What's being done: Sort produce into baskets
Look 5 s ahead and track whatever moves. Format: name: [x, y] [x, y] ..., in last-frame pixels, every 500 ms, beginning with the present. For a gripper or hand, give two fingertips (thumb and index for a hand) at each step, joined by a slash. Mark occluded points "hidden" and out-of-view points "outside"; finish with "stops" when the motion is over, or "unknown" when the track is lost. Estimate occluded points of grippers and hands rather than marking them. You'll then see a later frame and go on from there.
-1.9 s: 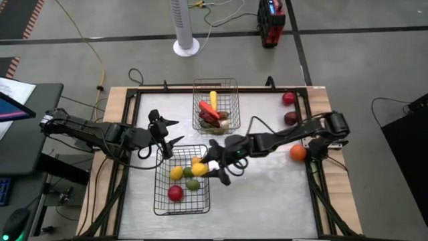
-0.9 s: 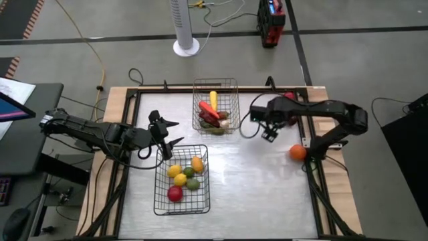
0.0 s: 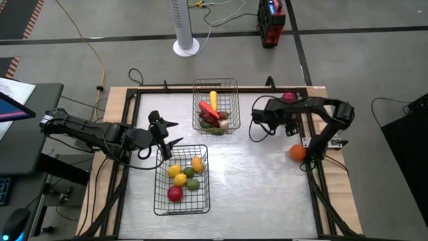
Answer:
dark red apple: [291, 118] [292, 114] hidden hidden [207, 166] [191, 187] [190, 194] [189, 199] stops
robot's right gripper: [296, 121]/[290, 108] [296, 122]/[291, 111] [294, 121]/[289, 112] [280, 128]/[276, 118] [221, 166]/[220, 152] [198, 191]/[194, 177] [200, 186]/[194, 168] [222, 139]/[224, 122] [258, 105]/[268, 95] [275, 99]/[287, 91] [277, 100]/[289, 94]

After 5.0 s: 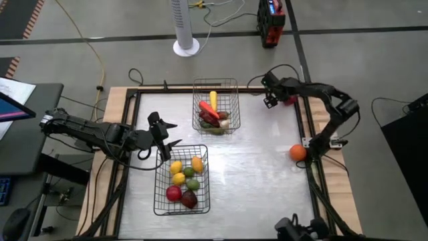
bright red apple: [290, 98] [286, 102] [278, 118] [286, 133] [286, 133] [293, 133] [283, 133] [243, 148] [225, 157] [207, 167] [193, 174]
robot's right gripper: [277, 100]/[289, 94] [267, 111]/[278, 103] [270, 109]/[281, 102] [278, 127]/[290, 118] [281, 136]/[292, 127] [286, 137]/[296, 128] [280, 137]/[287, 128] [242, 151]/[248, 142] [211, 164]/[212, 152] [200, 177]/[199, 164] [211, 168]/[211, 151]

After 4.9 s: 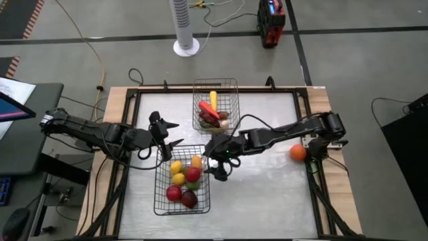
orange: [298, 153] [298, 153] [298, 153] [298, 153] [299, 152] [265, 158] [230, 164] [205, 168] [184, 174] [173, 180] [176, 181]
robot's left gripper: [179, 126]/[184, 138] [179, 126]/[183, 139] [180, 137]/[182, 151] [179, 135]/[182, 148] [178, 136]/[180, 149] [179, 135]/[181, 148] [179, 133]/[181, 146] [181, 131]/[184, 145] [181, 128]/[185, 142] [176, 131]/[180, 145] [169, 142]/[170, 155]
robot's right gripper: [204, 172]/[203, 155] [259, 155]/[263, 141] [285, 151]/[288, 137] [294, 154]/[297, 139] [304, 158]/[307, 142] [295, 153]/[298, 141] [250, 169]/[252, 157] [199, 179]/[199, 165] [200, 173]/[198, 156] [216, 157]/[218, 140] [231, 151]/[233, 135]

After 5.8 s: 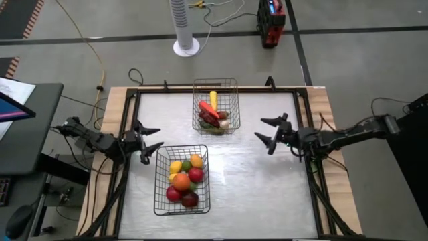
human hand: outside outside outside outside outside outside outside outside [0, 239]/[7, 228] [1, 230]/[12, 215] [1, 225]/[16, 208]
robot's left gripper: [161, 130]/[164, 142] [165, 143]/[165, 151] [165, 146]/[164, 154] [164, 140]/[165, 148] stops
robot's right gripper: [255, 132]/[261, 119] [265, 130]/[270, 118] [265, 135]/[270, 123] [265, 130]/[272, 118] stops

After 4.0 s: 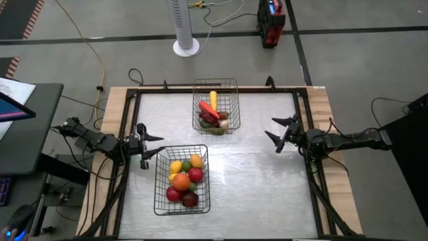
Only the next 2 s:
human hand: [0, 239]/[7, 228] [1, 230]/[12, 215] [1, 225]/[16, 208] stops

